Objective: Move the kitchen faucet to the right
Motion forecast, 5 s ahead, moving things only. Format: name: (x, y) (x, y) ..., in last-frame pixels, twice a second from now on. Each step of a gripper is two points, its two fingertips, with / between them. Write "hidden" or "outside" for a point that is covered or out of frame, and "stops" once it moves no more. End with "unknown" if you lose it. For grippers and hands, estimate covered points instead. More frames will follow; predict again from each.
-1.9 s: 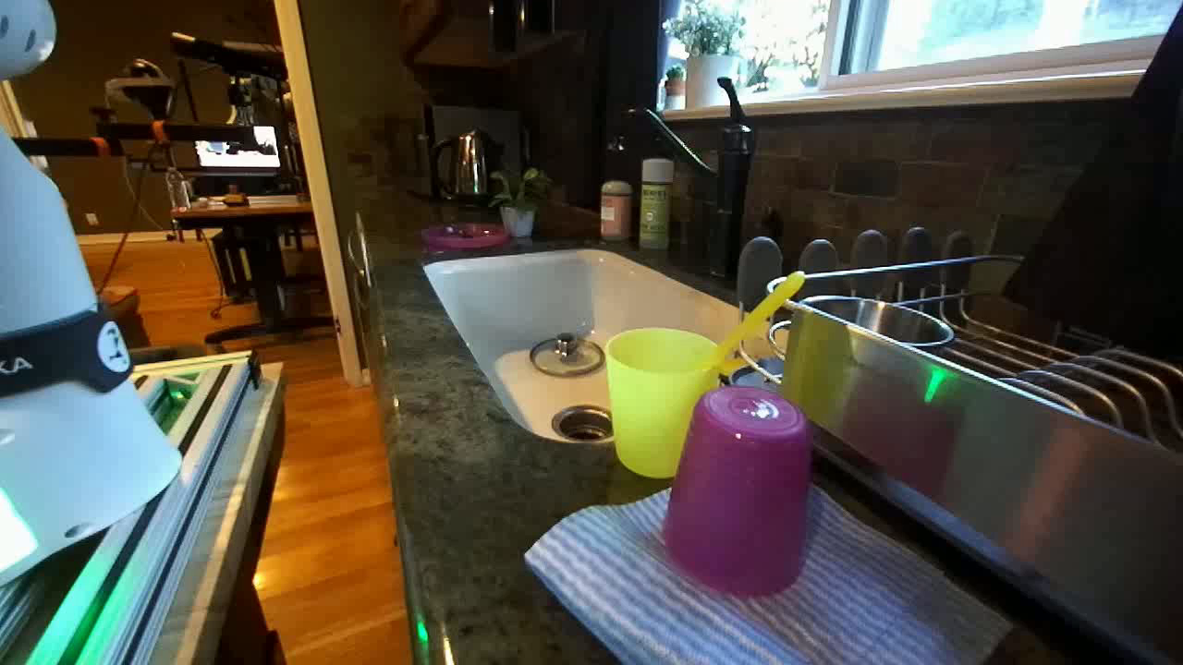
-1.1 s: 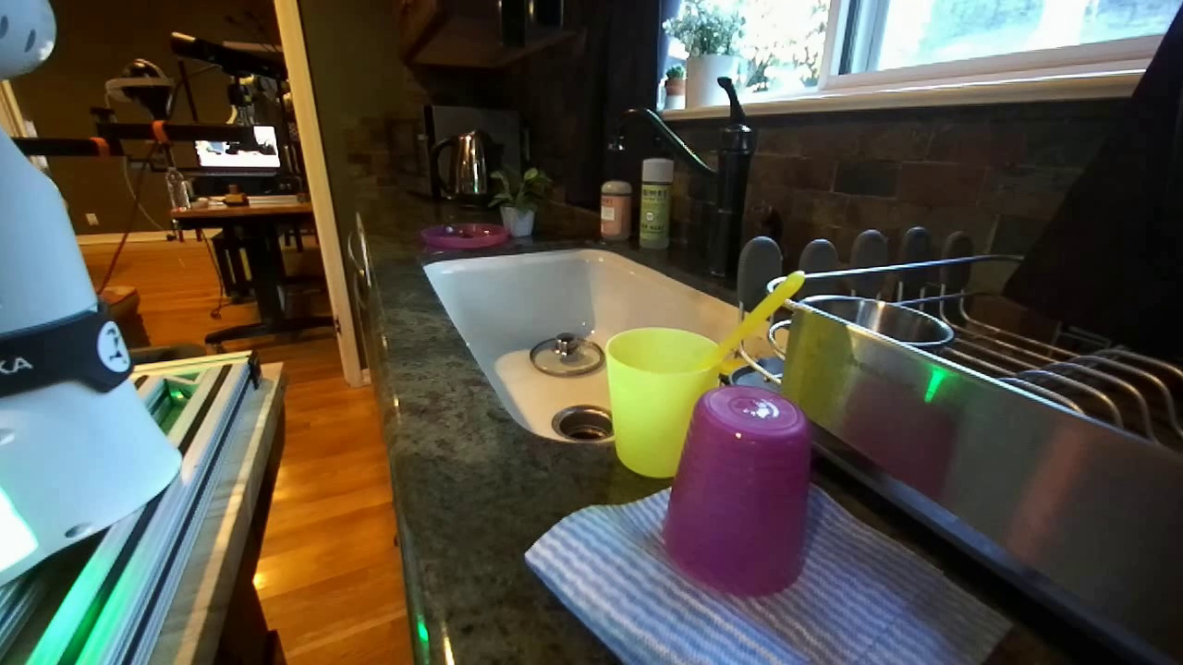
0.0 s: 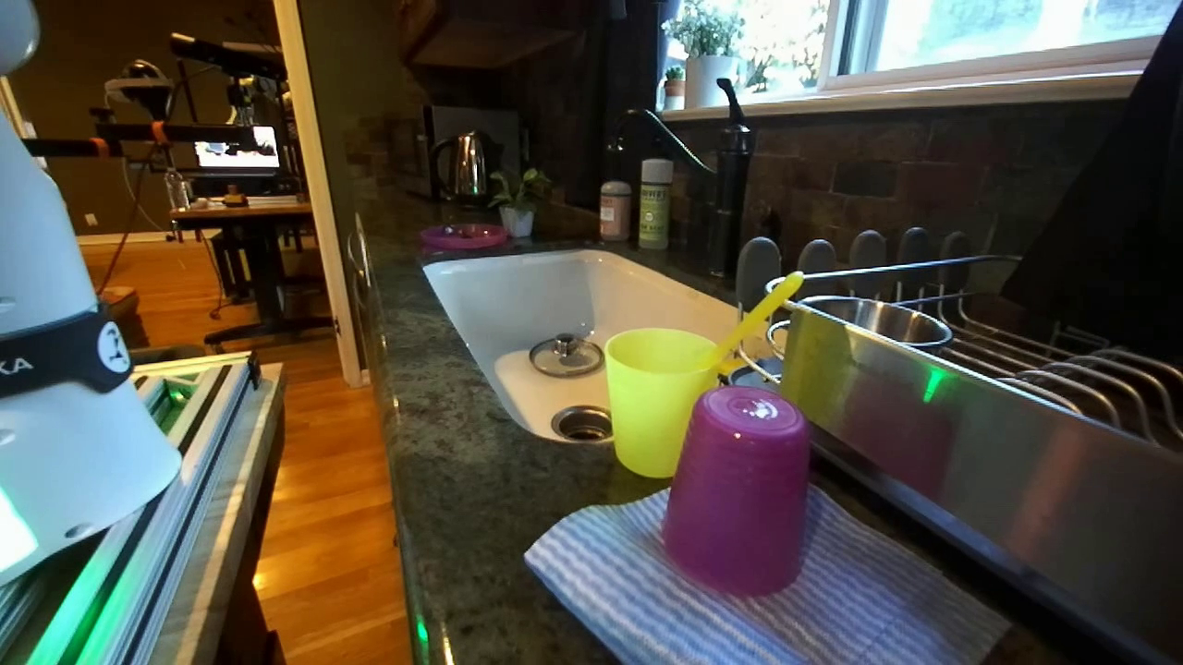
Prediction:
gripper: outside/(624, 17) (651, 21)/(635, 32) (632, 66)/(624, 70) (629, 94)/(623, 98) (631, 97)/(631, 96) (626, 112)/(631, 110) (611, 110)/(622, 110) (585, 110)/(600, 120) (599, 81)/(606, 90) (635, 101)/(641, 106) (638, 90)/(642, 90)

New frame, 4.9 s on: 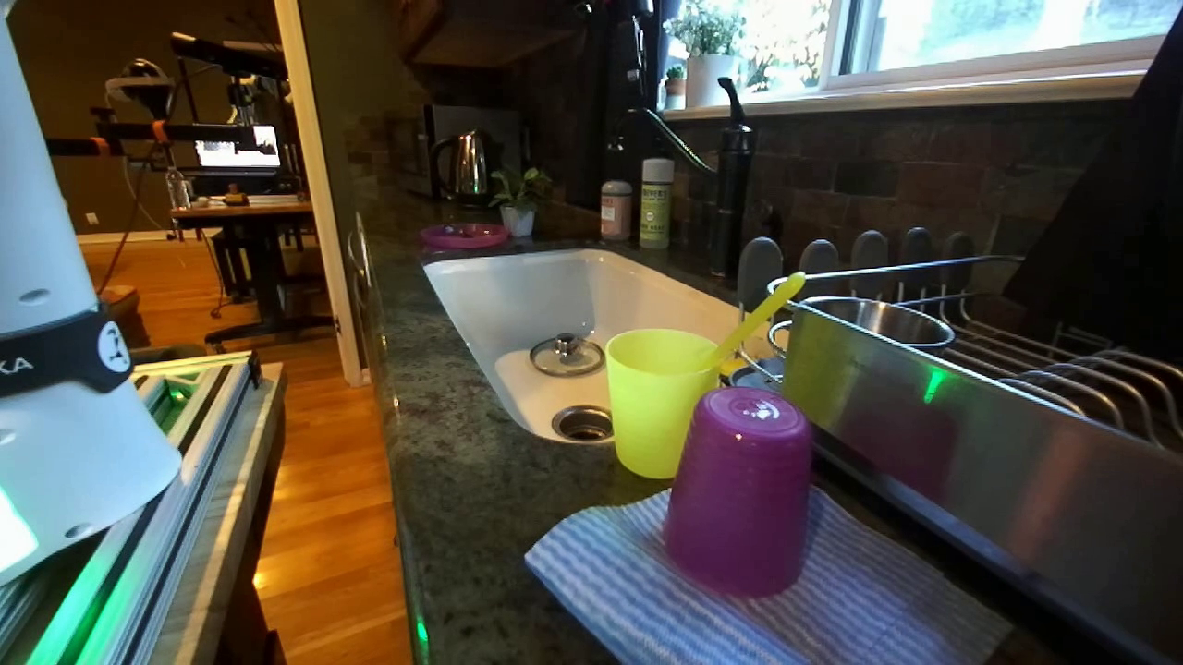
gripper: (640, 95)/(644, 96) (641, 96)/(644, 94) (646, 119)/(649, 116) (622, 123)/(628, 119) (611, 125)/(623, 123) (581, 113)/(603, 122) (549, 99)/(588, 121) (516, 93)/(574, 129) (500, 33)/(557, 65) (565, 54)/(597, 70) (584, 77)/(608, 89)

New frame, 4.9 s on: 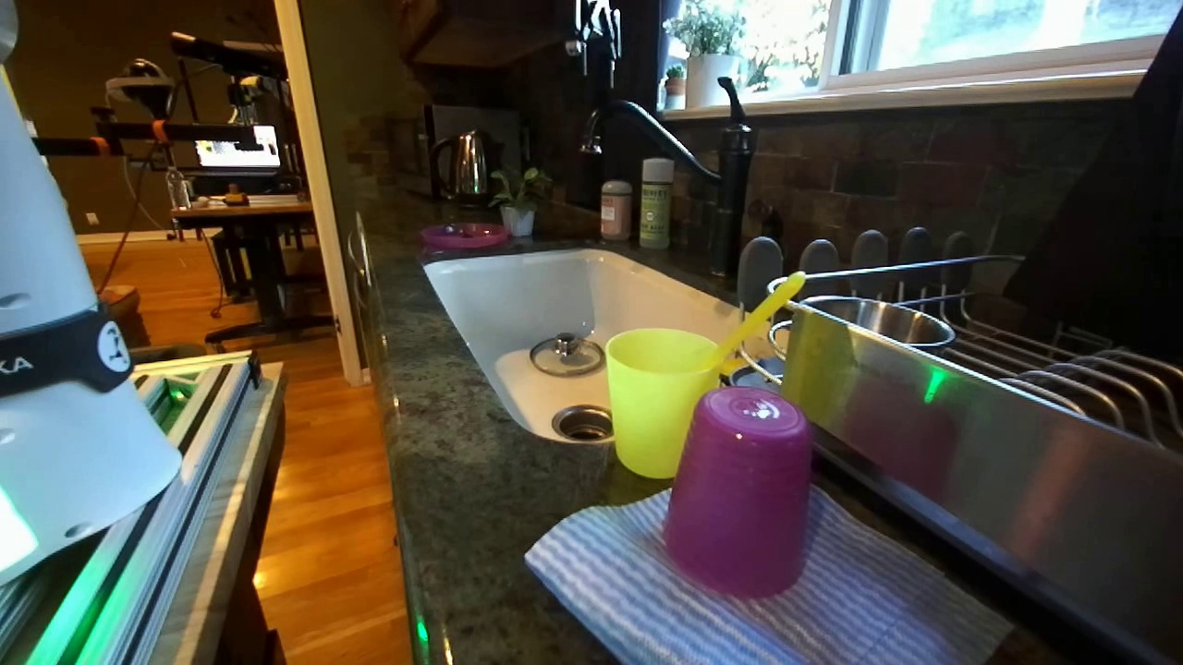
black kitchen faucet: (697, 170) (697, 170) (697, 170) (697, 170) (697, 170) (698, 170) (706, 172) (721, 175) stops
gripper: (583, 77)/(608, 89) (588, 85)/(608, 94) (588, 98)/(607, 105) (587, 99)/(606, 106) (587, 99)/(607, 106) (581, 99)/(608, 107) (583, 122)/(623, 141) (601, 104)/(662, 140) (555, 55)/(607, 92) (553, 39)/(578, 67) (571, 54)/(589, 78)

